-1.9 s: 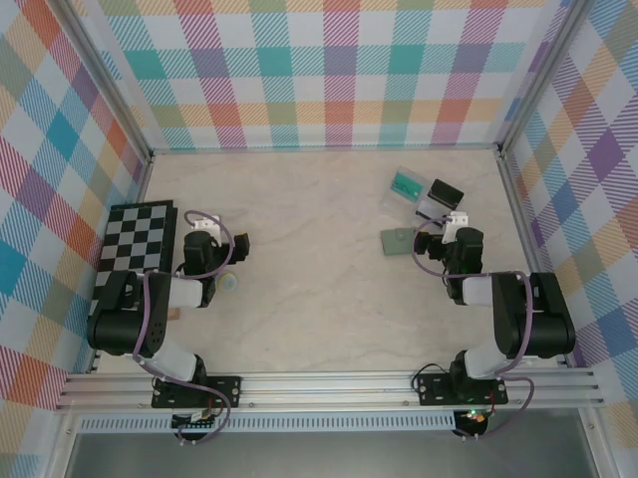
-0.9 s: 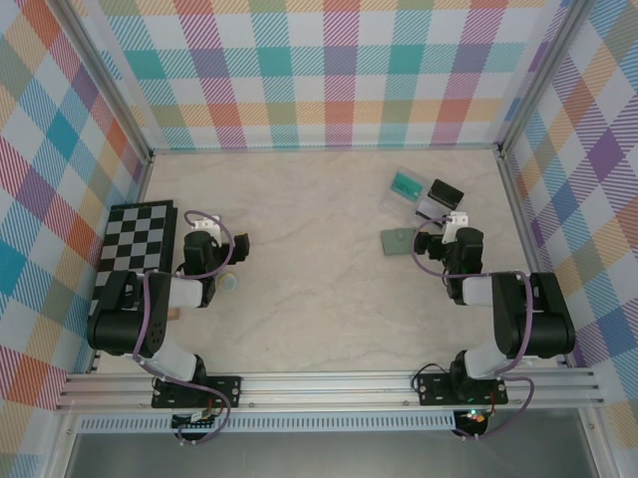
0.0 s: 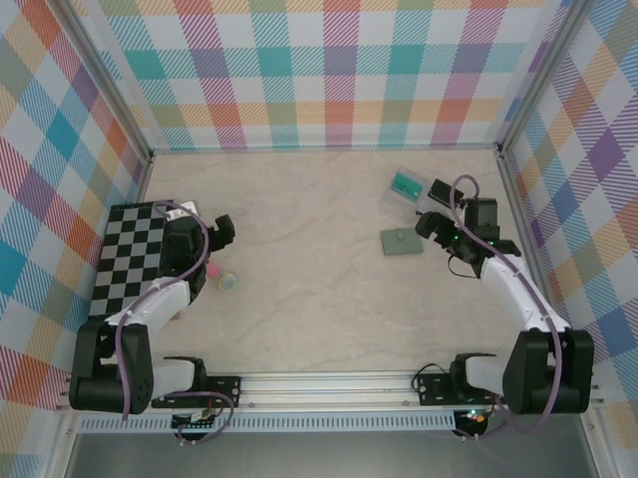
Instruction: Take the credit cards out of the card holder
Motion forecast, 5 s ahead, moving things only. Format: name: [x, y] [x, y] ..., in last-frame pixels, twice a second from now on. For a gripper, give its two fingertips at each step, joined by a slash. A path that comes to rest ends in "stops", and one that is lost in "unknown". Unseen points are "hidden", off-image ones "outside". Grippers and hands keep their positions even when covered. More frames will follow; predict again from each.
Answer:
green card holder: [401, 241] [401, 241] [398, 243] [340, 273] [340, 273] [342, 277] [341, 298] [341, 303] [339, 302] [331, 297] [323, 293]
robot's left gripper: [187, 224]/[222, 216] [199, 227]/[232, 219] [207, 227]/[239, 221] [218, 227]/[248, 221] [228, 224]/[255, 214] [247, 237]/[271, 224] [276, 268]/[295, 256] [301, 299]/[313, 291] [314, 303]/[322, 297] [310, 285]/[316, 282] [300, 295]/[308, 290]
robot's right gripper: [424, 223]/[454, 239] [392, 225]/[414, 233] [385, 230]/[405, 236] [328, 255]/[351, 258] [334, 242]/[366, 240] [350, 256]/[380, 251] [361, 289]/[391, 287] [352, 286]/[371, 286] [348, 299]/[359, 300] [330, 288]/[338, 290] [328, 287]/[335, 289]

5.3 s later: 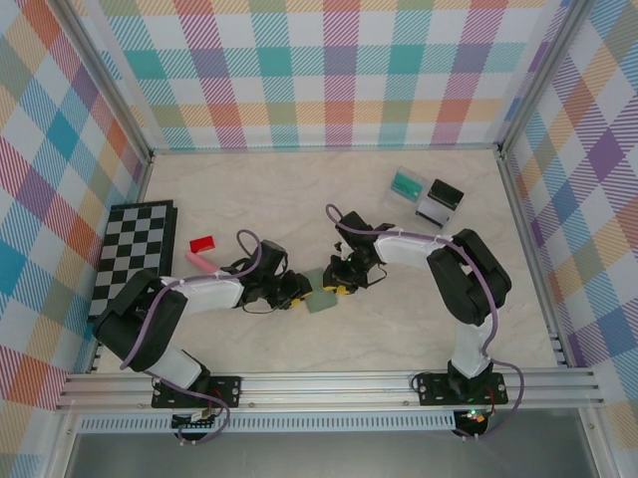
green card holder: [318, 290] [319, 288] [320, 285] [320, 285] [319, 285] [318, 285] [312, 286] [310, 288] [319, 271] [311, 274] [317, 272]
robot's left gripper: [306, 293]/[313, 289] [311, 290]/[312, 289] [311, 286]/[311, 286] [311, 286]/[311, 286] [310, 285]/[310, 285] [306, 286]/[306, 286] [291, 290]/[308, 282] [262, 270]/[291, 256] [247, 264]/[276, 247] [251, 270]/[279, 253] [277, 266]/[294, 254]
robot's right gripper: [327, 287]/[334, 289] [328, 284]/[339, 286] [322, 272]/[338, 271] [319, 280]/[332, 278] [322, 278]/[330, 277] [334, 276]/[341, 276] [333, 276]/[343, 276] [331, 273]/[333, 273] [326, 252]/[326, 252] [314, 253]/[315, 253] [355, 260]/[356, 260]

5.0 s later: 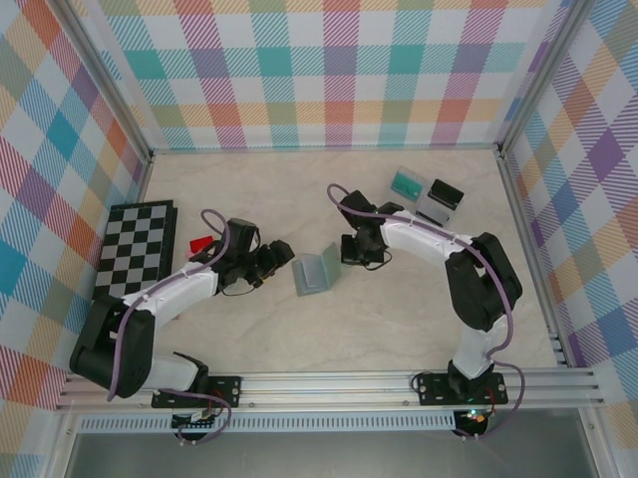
robot's left gripper: [275, 266]/[293, 253] [299, 266]/[310, 259] [325, 267]/[336, 261] [340, 270]/[348, 267] [340, 272]/[341, 272] [333, 263]/[335, 262] [302, 270]/[319, 265] [305, 271]/[321, 266] [310, 271]/[324, 267] [323, 263]/[334, 259] [333, 261]/[341, 256]
robot's right gripper: [353, 259]/[353, 259] [362, 263]/[363, 263] [362, 265]/[362, 265] [362, 269]/[370, 271] [354, 262]/[356, 263] [346, 271]/[347, 271] [344, 267]/[347, 267] [344, 269]/[348, 270] [344, 269]/[347, 270] [342, 269]/[345, 270] [349, 261]/[354, 262]

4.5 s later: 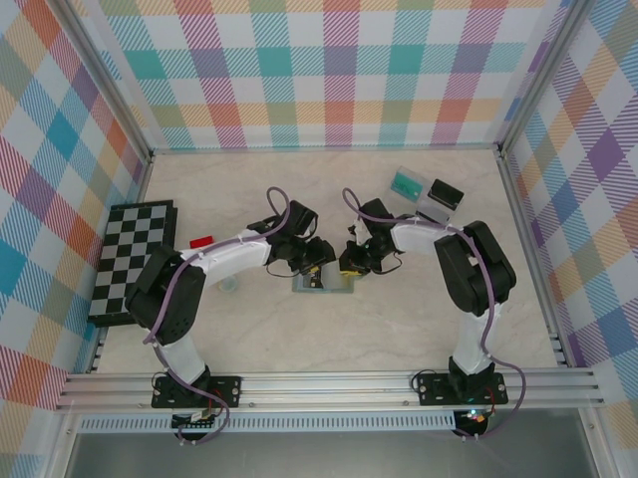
plain black credit card: hidden hidden hidden [335, 275] [334, 275] [334, 275] [334, 275] [333, 274] [324, 272] [323, 253] [325, 230]
robot's left gripper: [324, 262]/[335, 258] [333, 260]/[342, 256] [329, 261]/[336, 258] [326, 268]/[332, 266] [325, 270]/[332, 267] [324, 270]/[332, 267] [326, 269]/[330, 267] [328, 265]/[329, 265] [320, 263]/[320, 263] [309, 249]/[309, 249] [315, 219]/[315, 219]
robot's right gripper: [342, 269]/[345, 270] [351, 260]/[355, 261] [347, 260]/[350, 261] [344, 266]/[347, 267] [345, 267]/[348, 268] [342, 267]/[346, 268] [341, 267]/[345, 268] [341, 267]/[345, 268] [342, 267]/[345, 268] [338, 263]/[346, 265] [331, 224]/[345, 230]

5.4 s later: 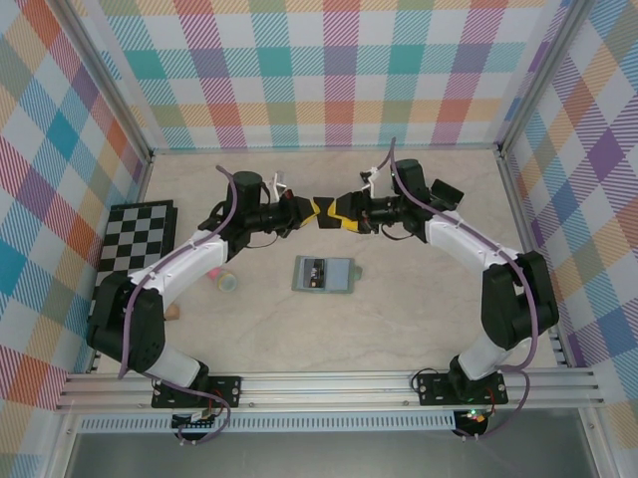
plain black credit card: [326, 212] [323, 204] [364, 196] [416, 188] [446, 190] stops
robot's left gripper: [319, 207]/[319, 207] [308, 216]/[318, 207] [243, 226]/[275, 212] [228, 210]/[264, 204] [220, 208]/[256, 203] [222, 211]/[258, 206] [225, 212]/[261, 207] [228, 214]/[262, 209] [231, 219]/[265, 213] [248, 238]/[278, 228] [273, 260]/[299, 251]
robot's right gripper: [330, 210]/[337, 217] [333, 207]/[333, 207] [357, 183]/[357, 183] [426, 183]/[426, 183] [457, 188]/[457, 188] [456, 187]/[456, 187] [454, 190]/[455, 189] [454, 191]/[458, 186] [447, 183]/[457, 174] [372, 210]/[382, 205] [326, 250]/[336, 252]

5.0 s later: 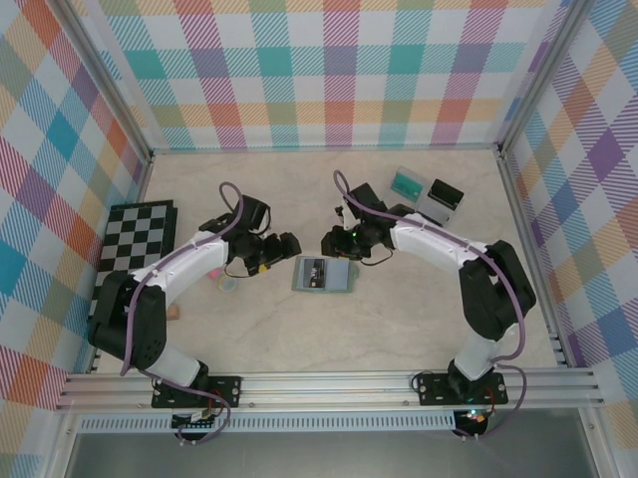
black credit card with printed design: [314, 273] [314, 273] [316, 274] [315, 274] [316, 274] [318, 273] [319, 274] [318, 274] [319, 273] [328, 265] [338, 240]
robot's left gripper: [273, 260]/[299, 251] [301, 268]/[309, 265] [303, 274]/[307, 272] [303, 274]/[305, 272] [302, 273]/[305, 272] [303, 270]/[304, 270] [309, 268]/[309, 268] [309, 268]/[309, 268] [308, 268]/[308, 268] [308, 268]/[309, 267] [303, 234]/[317, 227]
robot's right gripper: [326, 250]/[336, 251] [325, 267]/[332, 269] [322, 272]/[327, 273] [323, 273]/[325, 274] [327, 272]/[327, 272] [329, 272]/[329, 272] [327, 274]/[330, 274] [322, 273]/[328, 275] [326, 273]/[328, 274] [336, 266]/[336, 266] [345, 236]/[345, 236]

